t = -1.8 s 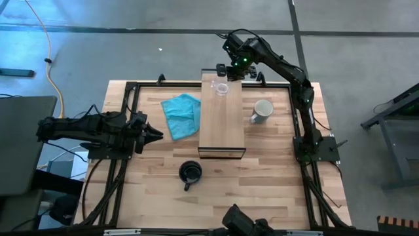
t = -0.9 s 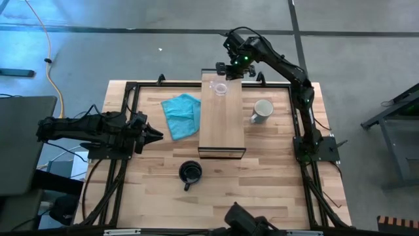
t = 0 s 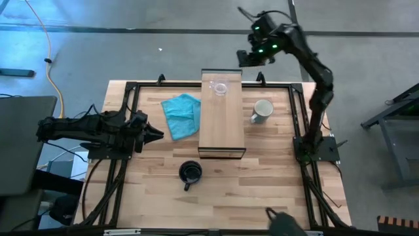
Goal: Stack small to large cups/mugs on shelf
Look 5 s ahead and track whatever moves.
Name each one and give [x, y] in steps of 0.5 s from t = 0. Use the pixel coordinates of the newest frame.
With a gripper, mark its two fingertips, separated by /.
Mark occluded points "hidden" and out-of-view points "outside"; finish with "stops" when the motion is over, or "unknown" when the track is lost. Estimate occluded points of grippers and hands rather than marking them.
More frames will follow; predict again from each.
robot's left gripper: [164, 134]/[164, 137] [164, 140]/[164, 142] [173, 157]/[172, 158] [173, 171]/[172, 174] [178, 160]/[178, 164] [187, 152]/[187, 156] [188, 153]/[188, 157] [188, 153]/[188, 157] [186, 153]/[186, 157] [185, 153]/[185, 157] [186, 161]/[186, 165]
robot's right gripper: [239, 68]/[246, 67] [264, 66]/[268, 61] [270, 78]/[272, 70] [270, 85]/[270, 76] [267, 89]/[267, 81] [274, 98]/[273, 89] [290, 97]/[290, 87] [280, 107]/[280, 98] [266, 117]/[266, 109] [258, 121]/[259, 114] [258, 119]/[260, 112]

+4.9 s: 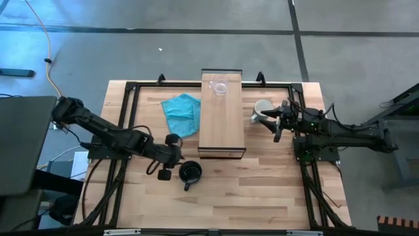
dark gray mug: [191, 174] [191, 174] [191, 174] [191, 174] [191, 173] [190, 173] [186, 173] [180, 174] stops
robot's left gripper: [185, 160]/[184, 164] [188, 159]/[188, 163] [189, 158]/[189, 162] [189, 161]/[189, 164] [190, 162]/[190, 165] [190, 160]/[190, 164] [188, 161]/[187, 164] [185, 164]/[185, 166] [184, 160]/[184, 166] [180, 160]/[181, 165] [171, 159]/[174, 163]

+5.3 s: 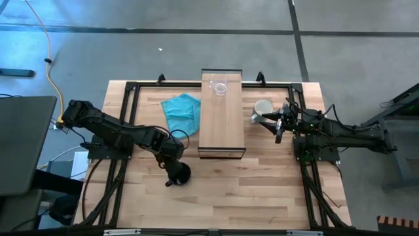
dark gray mug: [179, 174] [179, 174] [179, 174] [180, 174] [181, 175] [180, 176] [179, 173] [177, 168] [174, 159] [172, 146] [171, 121]
robot's left gripper: [169, 162]/[173, 166] [170, 166]/[174, 170] [168, 169]/[172, 172] [167, 173]/[171, 176] [171, 178]/[176, 180] [172, 179]/[177, 181] [169, 176]/[169, 177] [170, 167]/[171, 168] [169, 155]/[169, 155] [165, 142]/[165, 142] [164, 118]/[164, 118]

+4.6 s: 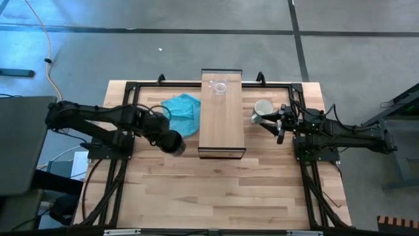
dark gray mug: [172, 144] [170, 115] [183, 96] [193, 96] [203, 96] [213, 96] [215, 97] [217, 98] stops
robot's left gripper: [165, 139]/[165, 139] [162, 112]/[162, 112] [175, 92]/[175, 92] [190, 87]/[190, 87] [198, 94]/[198, 94] [205, 94]/[205, 94] [207, 91]/[207, 91] [211, 95]/[211, 95] stops

